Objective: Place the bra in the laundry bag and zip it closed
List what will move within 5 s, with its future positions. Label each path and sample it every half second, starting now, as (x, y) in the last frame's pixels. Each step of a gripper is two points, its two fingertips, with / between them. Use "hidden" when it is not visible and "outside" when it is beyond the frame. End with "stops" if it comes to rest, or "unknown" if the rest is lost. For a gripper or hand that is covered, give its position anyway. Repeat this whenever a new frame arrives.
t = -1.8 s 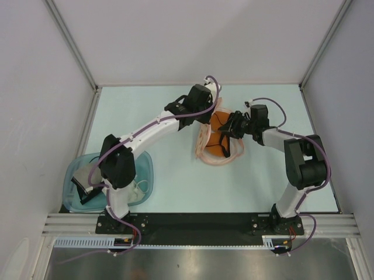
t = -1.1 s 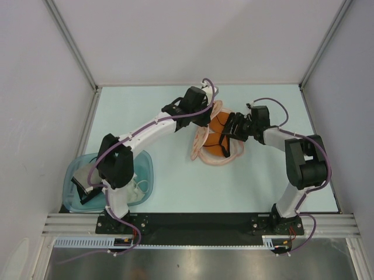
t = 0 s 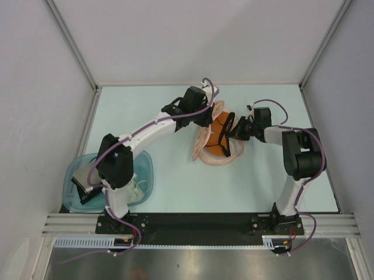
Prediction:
pink patterned laundry bag: (218, 136) (218, 136) (219, 136) (220, 136) (222, 137) (225, 137) (230, 140) (230, 142) (230, 142) (231, 137) (231, 137)
orange bra with black straps: (220, 135) (221, 135) (222, 135) (223, 135) (224, 136) (226, 136) (232, 139) stops
robot's left gripper: (211, 121)/(211, 121) (211, 121)/(211, 121) (214, 120)/(214, 120) (220, 122)/(220, 122) (229, 124)/(229, 124) (240, 133)/(240, 133) (246, 131)/(246, 131) (238, 138)/(238, 138) (239, 139)/(239, 139) (225, 146)/(233, 148) (209, 165)/(218, 165)
robot's right gripper: (228, 136)/(228, 136) (232, 137)/(232, 137) (231, 134)/(235, 136) (230, 134)/(233, 135) (224, 142)/(225, 143) (225, 141)/(227, 143) (240, 141)/(246, 145) (245, 132)/(256, 141) (237, 122)/(245, 129) (241, 120)/(241, 120) (242, 126)/(242, 127)

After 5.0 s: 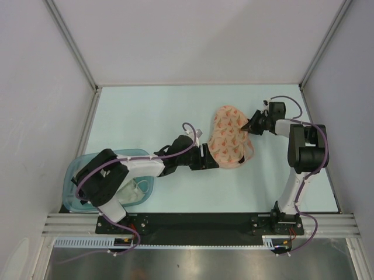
pink patterned laundry bag: (231, 138) (231, 138) (231, 138) (227, 139) (212, 144) (208, 143) (208, 143) (210, 143) (208, 143) (199, 141) (200, 142)
orange bra with black straps: (231, 139) (231, 139) (231, 139) (227, 141) (212, 145) (208, 144) (209, 144) (210, 143) (209, 143) (199, 142) (199, 142)
robot's left gripper: (209, 167)/(219, 166) (210, 166)/(220, 162) (214, 162)/(222, 158) (210, 158)/(210, 158) (185, 150)/(185, 150) (165, 134)/(177, 135) (184, 159)/(194, 161) (198, 163)/(207, 162) (191, 166)/(200, 161) (174, 142)/(184, 138) (165, 148)/(177, 146)
robot's right gripper: (242, 129)/(243, 129) (245, 129)/(246, 130) (246, 129)/(246, 129) (245, 133)/(245, 134) (228, 155)/(228, 155) (220, 155)/(221, 156) (220, 154)/(229, 157) (236, 137)/(249, 144) (233, 143)/(240, 148) (209, 164)/(216, 168) (221, 157)/(232, 162)

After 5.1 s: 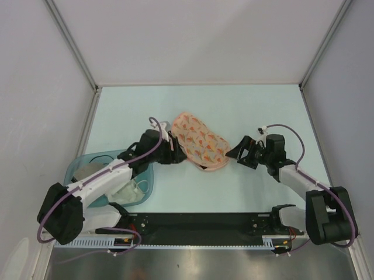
pink patterned laundry bag: (200, 142) (200, 142) (203, 137) (206, 129) (206, 129) (207, 130) (210, 132) (213, 132) (214, 131) stops
orange bra with black straps: (200, 142) (200, 142) (202, 137) (205, 129) (205, 129) (206, 130) (210, 131) (213, 132) (214, 130) stops
robot's left gripper: (175, 157)/(186, 157) (197, 173)/(206, 172) (195, 156)/(204, 154) (175, 140)/(187, 139) (194, 163)/(206, 162) (192, 151)/(203, 148) (182, 142)/(194, 142) (182, 163)/(191, 164) (197, 156)/(205, 158) (198, 152)/(206, 153) (197, 153)/(206, 154)
robot's right gripper: (226, 155)/(237, 161) (224, 148)/(232, 154) (215, 167)/(220, 170) (211, 162)/(220, 167) (220, 133)/(230, 138) (218, 139)/(221, 141) (212, 155)/(214, 158) (209, 142)/(212, 149) (207, 139)/(209, 147) (207, 137)/(208, 146) (206, 135)/(207, 144)

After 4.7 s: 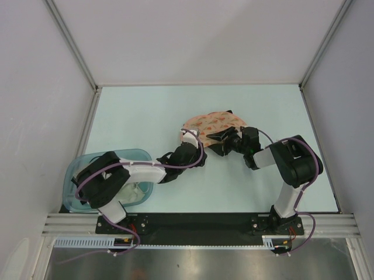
pink patterned laundry bag: (212, 129) (212, 129) (212, 127) (215, 129) (217, 131) (220, 133) (219, 132) (218, 131) (219, 133) (217, 135) (204, 138)
orange bra with black straps: (213, 129) (212, 128) (213, 127) (215, 128) (217, 131) (220, 133) (219, 132) (218, 131) (219, 132) (217, 134) (203, 138)
robot's left gripper: (199, 154)/(206, 155) (199, 150)/(206, 150) (200, 145)/(202, 145) (205, 150)/(205, 150) (213, 157)/(213, 157) (210, 160)/(210, 160) (199, 160)/(199, 160) (213, 166)/(213, 166) (221, 167)/(221, 167) (206, 163)/(206, 163) (206, 166)/(206, 166)
robot's right gripper: (207, 136)/(208, 145) (206, 134)/(206, 143) (205, 134)/(205, 142) (208, 137)/(210, 147) (214, 146)/(218, 157) (214, 152)/(214, 152) (221, 150)/(221, 151) (222, 150)/(231, 160) (218, 156)/(222, 162) (227, 158)/(228, 158) (224, 144)/(227, 149)

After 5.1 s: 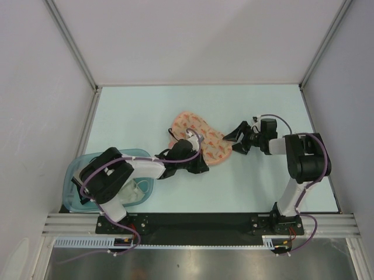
pink patterned laundry bag: (200, 139) (200, 139) (200, 140) (198, 144) (198, 150) (199, 154) (199, 156) (208, 154) (207, 156) (209, 157) (212, 157)
robot's left gripper: (208, 168)/(208, 168) (214, 164)/(214, 164) (214, 167)/(214, 167) (201, 167)/(201, 167) (200, 170)/(200, 170) (207, 170)/(207, 170) (209, 172)/(209, 172) (206, 172)/(206, 172) (199, 175)/(199, 175) (199, 179)/(199, 179) (206, 180)/(206, 180)
robot's right gripper: (224, 139)/(230, 147) (217, 154)/(224, 164) (218, 154)/(222, 159) (224, 158)/(224, 158) (226, 152)/(232, 160) (218, 158)/(226, 167) (221, 157)/(224, 162) (230, 158)/(230, 158) (234, 150)/(238, 154) (226, 163)/(237, 170) (217, 168)/(224, 176)

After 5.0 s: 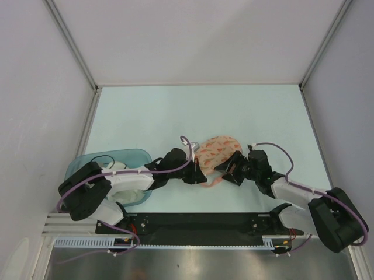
robot's left gripper: (207, 180)/(207, 180) (208, 181)/(208, 181) (203, 184)/(203, 184) (199, 183)/(199, 183) (203, 187)/(203, 187) (208, 192)/(208, 192) (207, 193)/(207, 193) (206, 188)/(206, 188) (218, 183)/(218, 183) (216, 186)/(216, 186) (204, 181)/(204, 181)
robot's right gripper: (215, 169)/(222, 176) (210, 169)/(215, 174) (220, 166)/(220, 166) (219, 160)/(226, 164) (213, 176)/(222, 181) (212, 178)/(216, 181) (223, 177)/(223, 177) (221, 161)/(230, 163) (216, 174)/(229, 180) (220, 174)/(223, 176) (228, 170)/(228, 170)

